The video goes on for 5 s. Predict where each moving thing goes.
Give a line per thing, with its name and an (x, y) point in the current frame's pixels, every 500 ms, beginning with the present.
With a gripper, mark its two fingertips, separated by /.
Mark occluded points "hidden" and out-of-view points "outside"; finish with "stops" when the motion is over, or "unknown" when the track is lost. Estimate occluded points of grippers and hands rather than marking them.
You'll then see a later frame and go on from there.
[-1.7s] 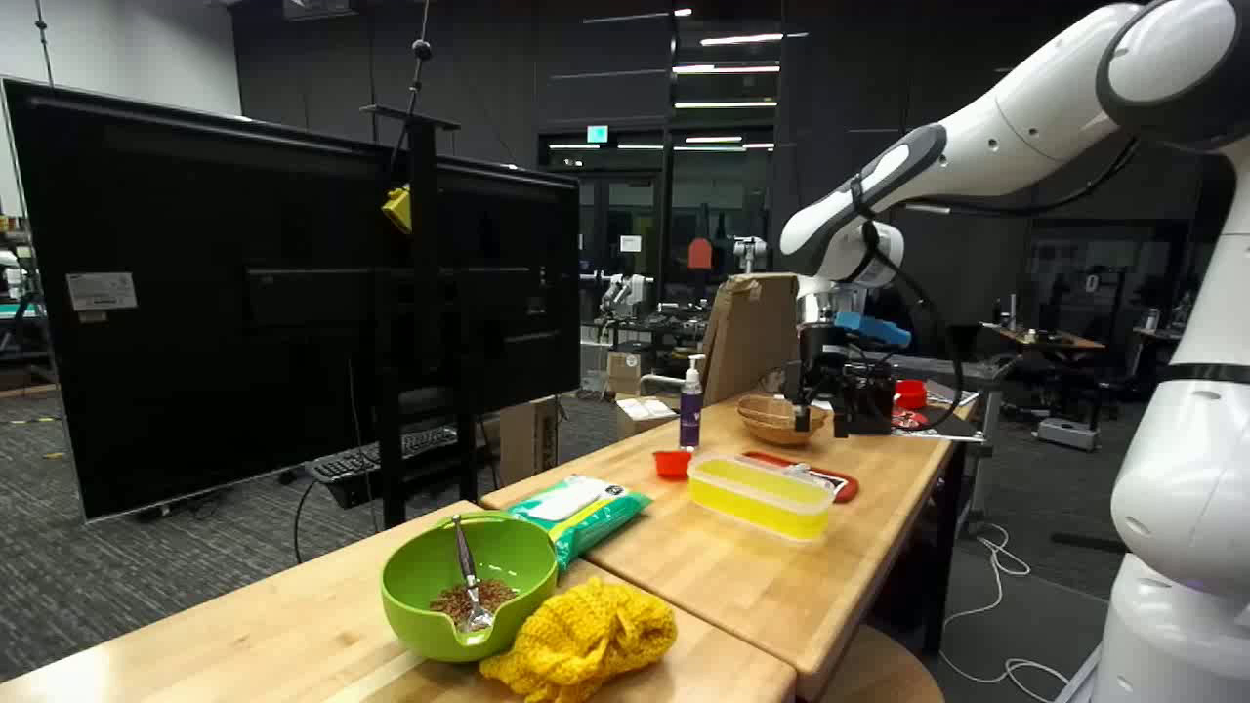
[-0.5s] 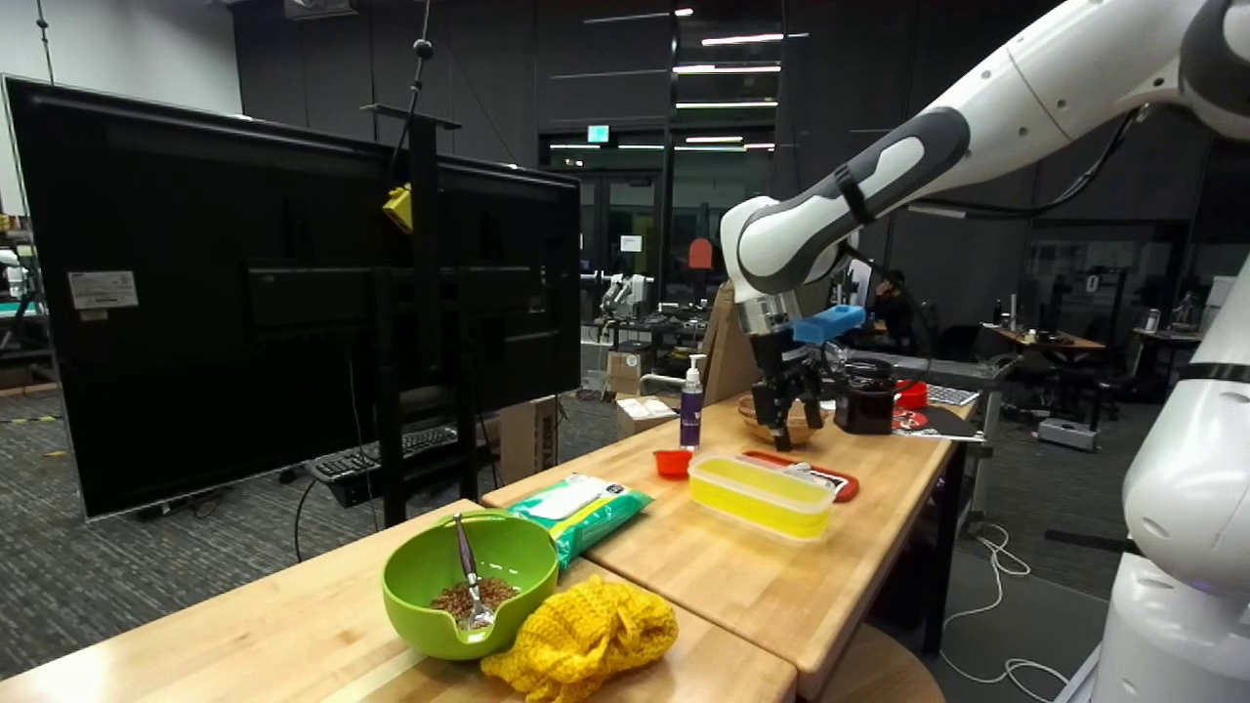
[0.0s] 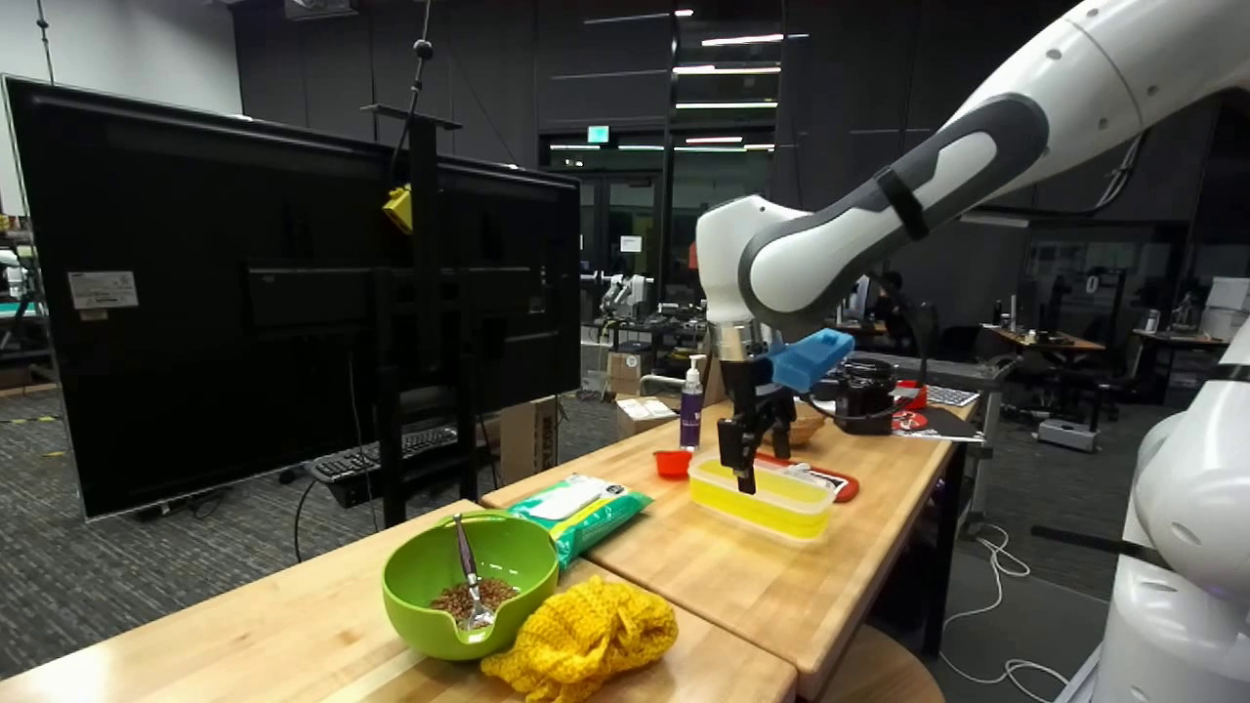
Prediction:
yellow knitted cloth: (584, 639) (584, 639) (584, 639) (584, 639) (579, 643) (575, 648) (586, 641) (628, 597) (695, 500) (754, 433) (780, 450)
gripper: (780, 457)/(749, 488) (724, 490)/(692, 522) (677, 521)/(651, 554) (633, 563)/(604, 599) (600, 604)/(572, 640) (578, 621)/(568, 634) (596, 600)/(595, 602) (645, 521)/(645, 523) (699, 429)/(698, 430) (766, 357)/(766, 358) (797, 366)/(797, 368)

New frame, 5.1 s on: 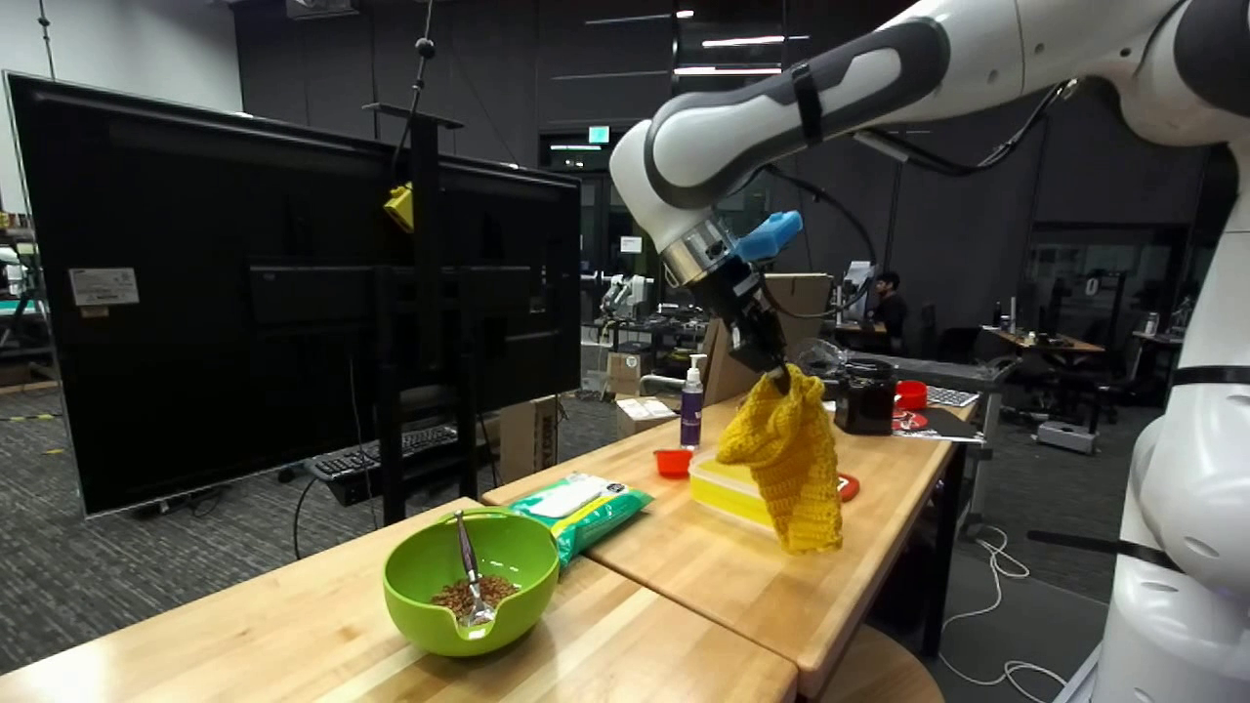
yellow knitted cloth: (787, 455) (757, 522) (719, 562) (713, 572) (707, 581) stops
gripper: (792, 385)/(792, 386) (752, 466)/(752, 468) (681, 541)/(680, 543) (645, 580)/(640, 588) (674, 552)/(659, 580) (721, 510)/(693, 546) (754, 541)/(716, 575) (772, 560)/(746, 585) (765, 566)/(748, 583) (754, 538)/(724, 573) (697, 544)/(665, 575)

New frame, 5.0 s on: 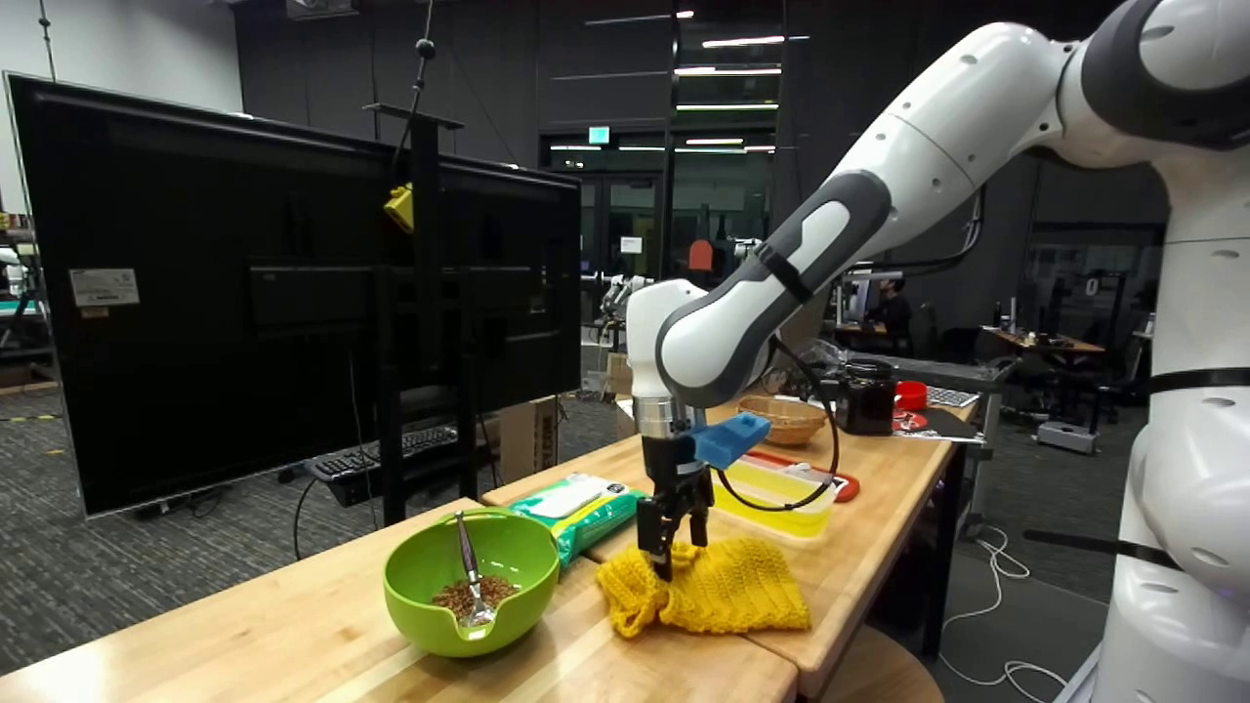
yellow knitted cloth: (703, 588) (704, 588) (705, 588) (702, 591) (684, 597) (667, 604) (664, 605) (682, 601) (691, 602) (688, 612) (686, 622)
gripper: (697, 544)/(665, 575) (665, 558)/(633, 588) (636, 566)/(604, 597) (627, 584)/(600, 612) (618, 599)/(609, 608) (586, 606)/(585, 607) (598, 625)/(598, 625) (664, 617)/(664, 618) (666, 622)/(665, 623) (664, 622)/(659, 628) (661, 645)/(640, 673)

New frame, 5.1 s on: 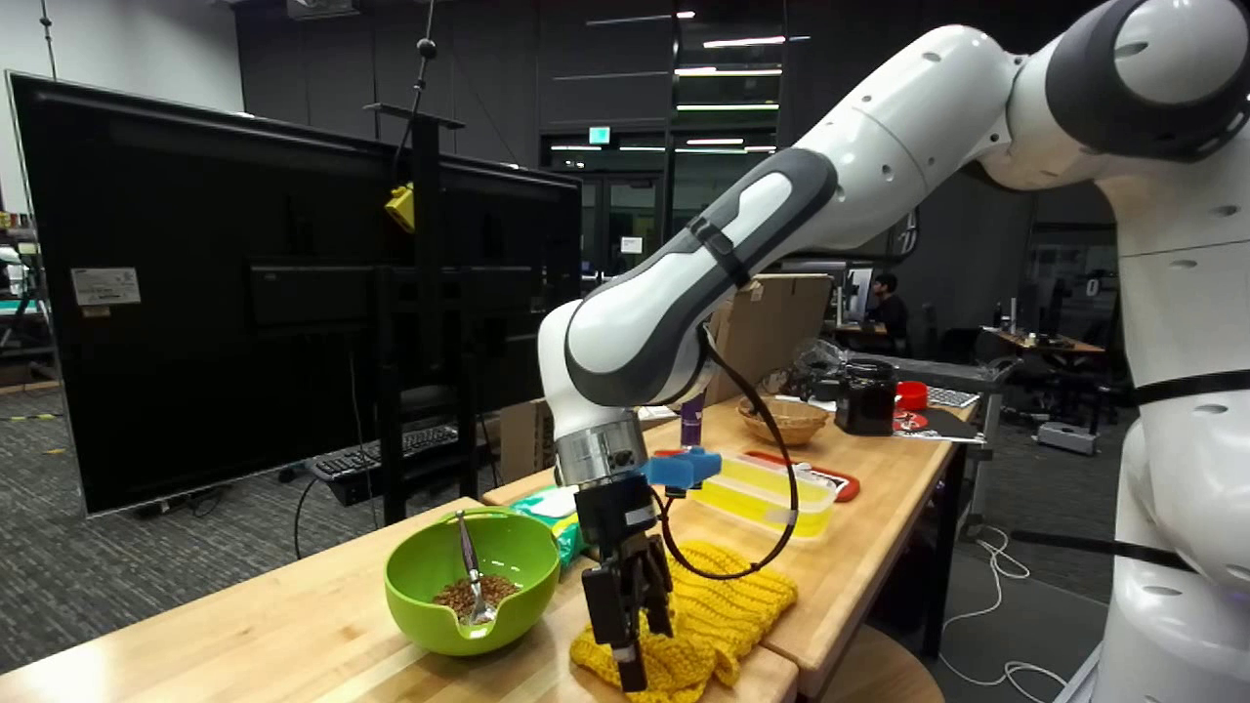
gripper: (662, 647)/(637, 680) (679, 625)/(647, 682) (669, 649)/outside (665, 661)/outside (650, 650)/outside (647, 636)/(625, 685) (645, 659)/(636, 681) (642, 668)/(641, 671) (627, 642)/(626, 644) (619, 643)/(618, 644) (623, 647)/(615, 668)

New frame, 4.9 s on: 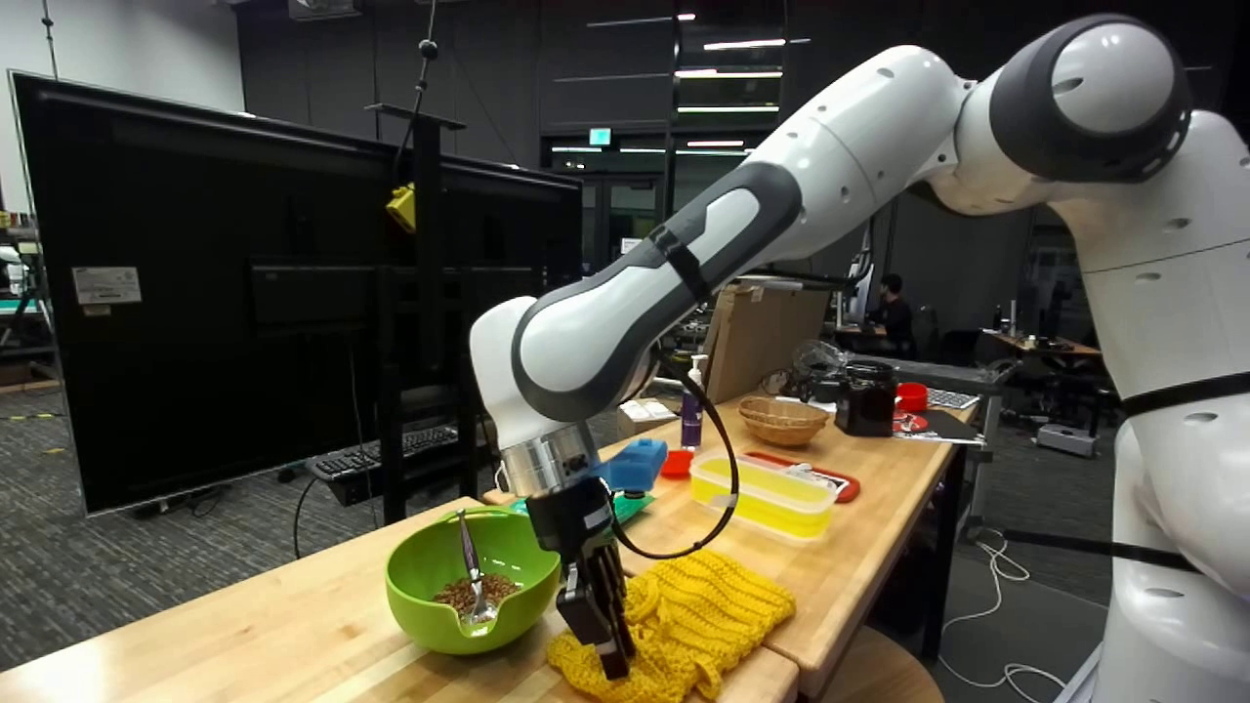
yellow knitted cloth: (672, 627) (672, 627) (672, 627) (672, 627) (672, 627) (672, 629) (684, 614) (695, 603) stops
gripper: (622, 651)/(618, 665) (617, 615)/(601, 651) (640, 564)/(615, 598) (713, 563)/(688, 595) (733, 561)/(713, 597) (720, 574)/(702, 607) (720, 573)/(715, 584) (730, 566)/(730, 570) (737, 549)/(734, 565) (729, 508)/(722, 545) (698, 533)/(677, 568)

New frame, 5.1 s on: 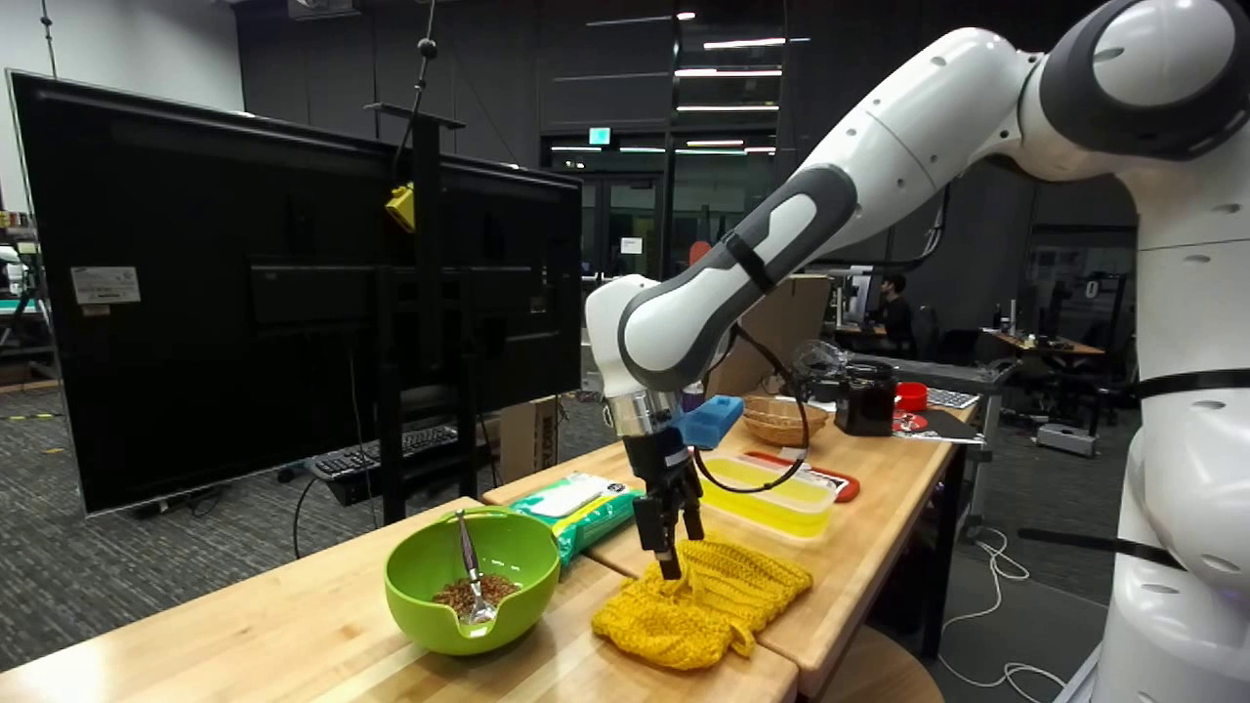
gripper: (696, 537)/(674, 572) (682, 577)/(655, 610) (678, 581)/(651, 614) (670, 571)/(649, 604) (665, 593)/(659, 604) (660, 606)/(660, 607) (655, 640)/(654, 641) (650, 640)/(649, 641) (650, 607)/(650, 608) (659, 594)/(659, 595) (672, 640)/(671, 641)

